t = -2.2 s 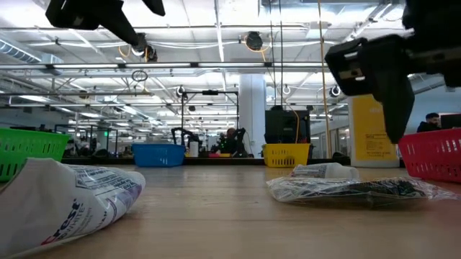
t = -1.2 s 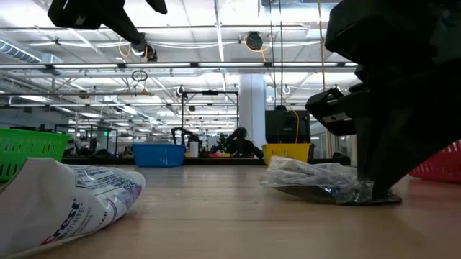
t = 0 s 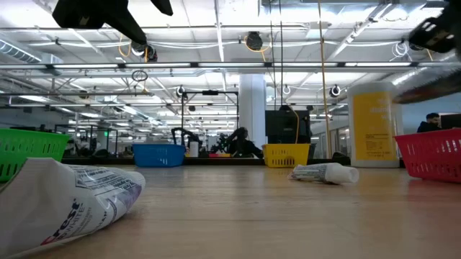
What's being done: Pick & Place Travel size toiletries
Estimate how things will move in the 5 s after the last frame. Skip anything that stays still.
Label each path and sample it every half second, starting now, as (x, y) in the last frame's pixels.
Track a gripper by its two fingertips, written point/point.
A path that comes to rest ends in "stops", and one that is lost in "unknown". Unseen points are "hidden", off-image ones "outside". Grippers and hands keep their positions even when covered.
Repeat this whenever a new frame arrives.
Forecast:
black comb in clear plastic wrapper: (439, 85) (454, 105) (455, 125) stops
Crest toothpaste tube: (68, 204) (68, 204) (68, 204) (68, 204) (68, 204) (67, 204) (65, 205) (64, 206) (48, 210) (29, 214) (31, 206)
robot's left gripper: (148, 43)/(170, 15) (155, 48)/(177, 22) (177, 34)/(197, 3) (147, 10)/outside (103, 20)/outside (83, 35)/outside (76, 177)/(145, 145) (70, 217)/(130, 202) (58, 220)/(101, 209) (84, 213)/(118, 199) (91, 207)/(100, 204)
robot's right gripper: outside outside outside outside outside outside/(458, 65) (460, 54)/(452, 64) (453, 54)/(445, 64) (448, 55)/(441, 65) stops

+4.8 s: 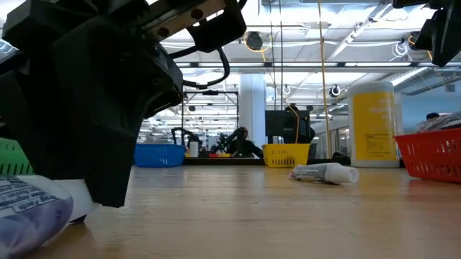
Crest toothpaste tube: (18, 217) (51, 190) (85, 164) (119, 141) (153, 118) (165, 114) (162, 124) (159, 134) hidden hidden hidden
robot's left gripper: (84, 209)/(100, 203) (125, 200)/(134, 196) (176, 111)/(182, 108) (191, 82)/(195, 80) (182, 98)/(185, 97) (161, 109)/(164, 108) (159, 117)/(162, 116) (161, 118)/(166, 117) (164, 112)/(174, 109) (145, 91)/(154, 87) (117, 63)/(129, 56)
robot's right gripper: (448, 55)/(440, 65) (446, 53)/(439, 63) (443, 48)/(435, 59) (418, 39)/(412, 50) (400, 49)/(396, 60) (339, 67)/(340, 76) (301, 71)/(305, 80) (301, 72)/(305, 80) (306, 69)/(308, 78) (310, 31)/(309, 39) (307, 30)/(304, 37)

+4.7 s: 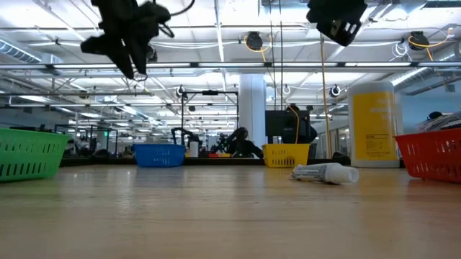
small white toothpaste tube: (325, 173) (325, 173) (325, 173) (325, 173) (321, 173) (313, 173) (296, 107) (279, 41) (270, 15) (263, 0) (262, 0)
robot's left gripper: (135, 81)/(144, 77) (102, 52)/(115, 43) (67, 42)/(84, 31) (85, 49)/(102, 37) (96, 54)/(112, 42) (98, 55)/(113, 44) (98, 57)/(115, 43) (137, 64)/(168, 41) (226, 4)/outside outside outside
robot's right gripper: (311, 11)/(309, 20) (318, 70)/(316, 76) (330, 128)/(333, 133) (325, 133)/(338, 147) (333, 177)/(348, 187) (328, 180)/(335, 184) (329, 147)/(332, 152) (300, 47)/(301, 54) outside/(280, 7) outside outside/(266, 5)

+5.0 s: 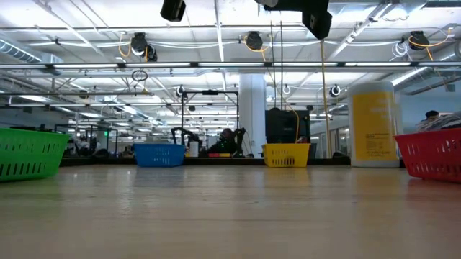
small white toothpaste tube: (262, 0) (260, 0) (250, 5) (215, 40) (184, 88) (167, 115) (163, 130) (168, 136) hidden hidden hidden
robot's left gripper: outside outside outside (214, 24)/(214, 24) (187, 74)/(187, 74) (165, 98)/(166, 98) (166, 123)/(167, 123) (166, 123)/(170, 121) (165, 112)/(176, 106) (160, 46)/(162, 42) (149, 1)/(149, 0)
robot's right gripper: outside/(266, 5) outside/(265, 6) outside/(266, 12) outside/(291, 17) (296, 1)/(295, 24) (285, 14)/(288, 34) (279, 25)/(284, 42) (278, 24)/(284, 41) (278, 25)/(284, 41) (280, 25)/(284, 37) outside/(298, 4)

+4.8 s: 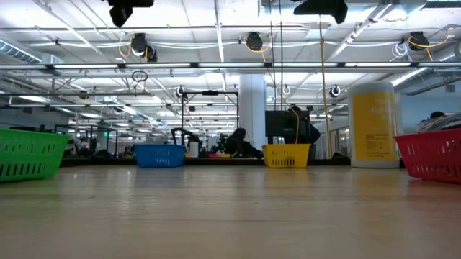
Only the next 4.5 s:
robot's left gripper: (155, 5)/(154, 4) outside (110, 38)/(110, 38) (113, 42)/(113, 42) (114, 42)/(113, 41) stops
robot's right gripper: outside/(293, 13) outside outside (326, 11)/(327, 23) (342, 47)/(340, 61) (352, 50)/(346, 66) (353, 87)/(350, 101) stops

